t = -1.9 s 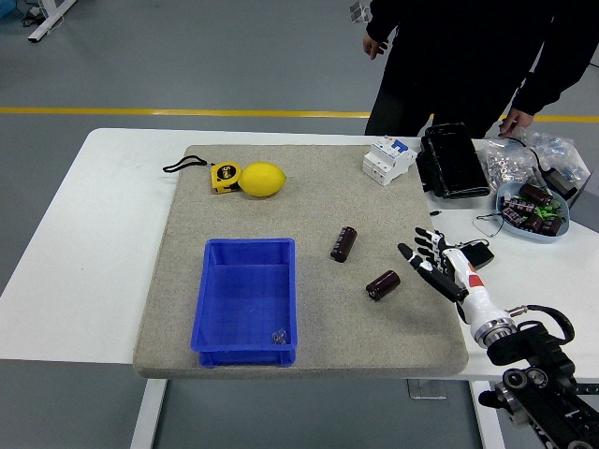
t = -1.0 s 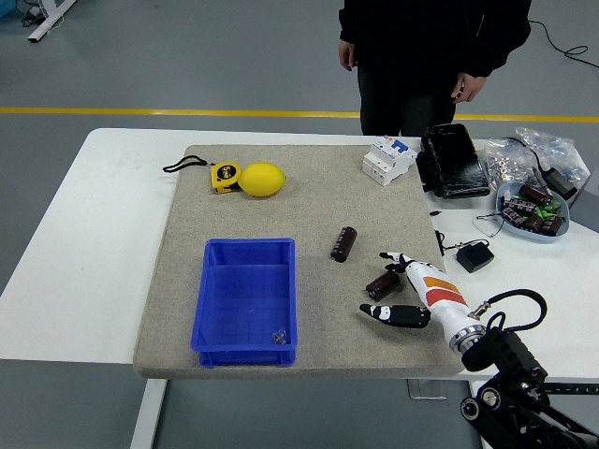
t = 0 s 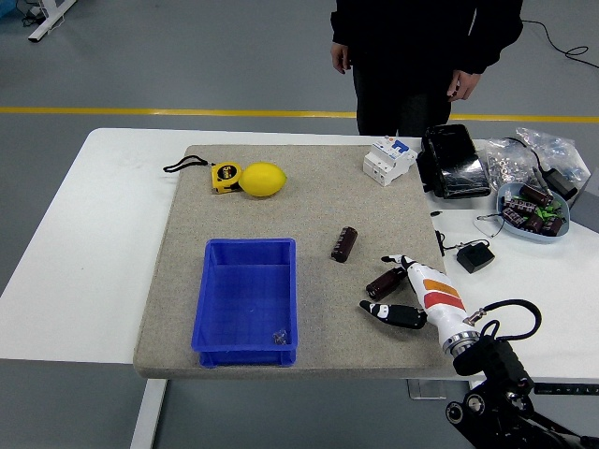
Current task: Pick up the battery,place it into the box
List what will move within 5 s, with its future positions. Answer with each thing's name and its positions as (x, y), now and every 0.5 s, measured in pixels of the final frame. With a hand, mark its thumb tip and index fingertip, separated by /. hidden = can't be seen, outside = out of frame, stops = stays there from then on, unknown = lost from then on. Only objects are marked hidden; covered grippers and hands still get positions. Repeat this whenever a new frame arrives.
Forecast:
dark brown cylindrical battery: (383, 284) (383, 284) (385, 284) (385, 284) (382, 282) (373, 273) (315, 262) (278, 273) (258, 287) (265, 297) (266, 299)
dark brown cylindrical battery: (343, 244) (346, 244) (346, 244) (346, 244) (345, 244) (345, 244) (345, 244) (345, 244) (354, 255) hidden hidden
white and black robot hand: (360, 303)/(382, 258) (365, 300)/(386, 260) (369, 298)/(388, 265) (368, 298)/(385, 268) (366, 294)/(382, 267) (356, 284)/(374, 258) (299, 276)/(314, 246) (265, 291)/(273, 255) (256, 297)/(264, 233) (283, 279)/(291, 216) (316, 271)/(323, 214)
human hand on the left: (349, 67)/(343, 73) (350, 72)/(345, 77) (351, 71)/(345, 77) (349, 70)/(344, 76) (348, 72)/(341, 79) (355, 78)/(350, 85) (367, 97)/(362, 102) (364, 199)/(335, 205) (375, 226)/(339, 236) (397, 115)/(382, 124) (407, 77)/(402, 85)
human hand on the right: (448, 94)/(450, 101) (454, 96)/(456, 102) (453, 96)/(454, 102) (451, 95)/(452, 101) (453, 95)/(455, 101) (467, 104)/(469, 110) (508, 125)/(516, 131) (534, 119)/(539, 122) (534, 114)/(533, 117) (528, 124)/(533, 131) (527, 129)/(536, 138)

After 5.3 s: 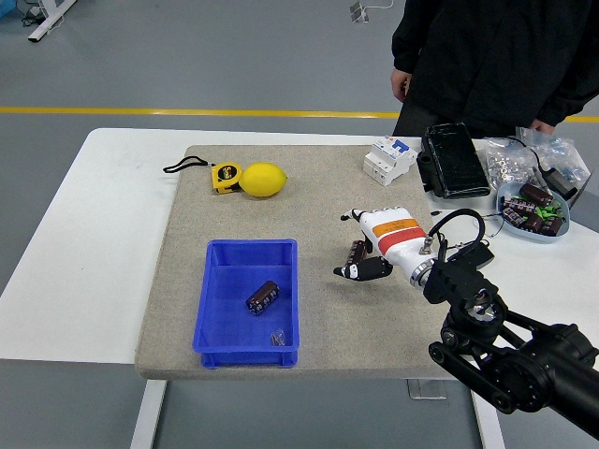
dark brown cylindrical battery: (356, 257) (356, 257) (356, 257) (356, 257) (356, 259) (355, 259) (350, 246) (320, 234) (284, 251) (256, 267) (245, 269)
white and black robot hand: (334, 271)/(342, 218) (345, 280)/(355, 230) (349, 280)/(359, 232) (346, 277)/(357, 233) (344, 278)/(360, 240) (341, 276)/(360, 241) (336, 265)/(355, 228) (306, 256)/(323, 215) (273, 276)/(285, 230) (256, 291)/(263, 230) (271, 258)/(286, 192)
human hand on the left: (407, 95)/(403, 102) (404, 104)/(402, 111) (406, 104)/(403, 111) (404, 103)/(401, 110) (387, 96)/(385, 103) (353, 91)/(351, 97) (334, 92)/(331, 98) (326, 95)/(324, 102) (325, 100)/(321, 106) (342, 105)/(337, 111) (293, 77)/(288, 89)
human hand on the right: (529, 129)/(537, 138) (533, 128)/(540, 137) (536, 129)/(542, 137) (536, 128)/(542, 136) (513, 125)/(517, 132) (468, 117)/(471, 123) (448, 108)/(450, 115) (442, 110)/(444, 116) (448, 118)/(452, 124) (473, 130)/(481, 135) (490, 135)/(498, 139)

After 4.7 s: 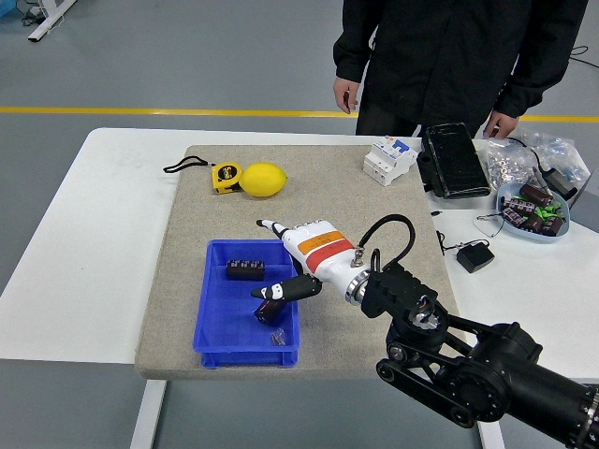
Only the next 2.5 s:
dark brown cylindrical battery: (271, 306) (256, 297) (262, 300) (270, 305) (261, 301) (256, 298)
white and black robot hand: (252, 293)/(257, 223) (285, 235)/(305, 172) (391, 168)/(413, 131) (460, 190)/(438, 188) (471, 193)/(448, 195) (473, 195)/(449, 198)
human hand on the left: (353, 107)/(348, 113) (254, 58)/(247, 73) (277, 261)/(254, 277) (285, 298)/(266, 319) (274, 290)/(262, 314) (261, 280)/(252, 316)
human hand on the right: (486, 136)/(495, 139) (493, 134)/(500, 138) (446, 112)/(447, 118) (432, 94)/(430, 100) (432, 92)/(430, 97) (432, 88)/(431, 94)

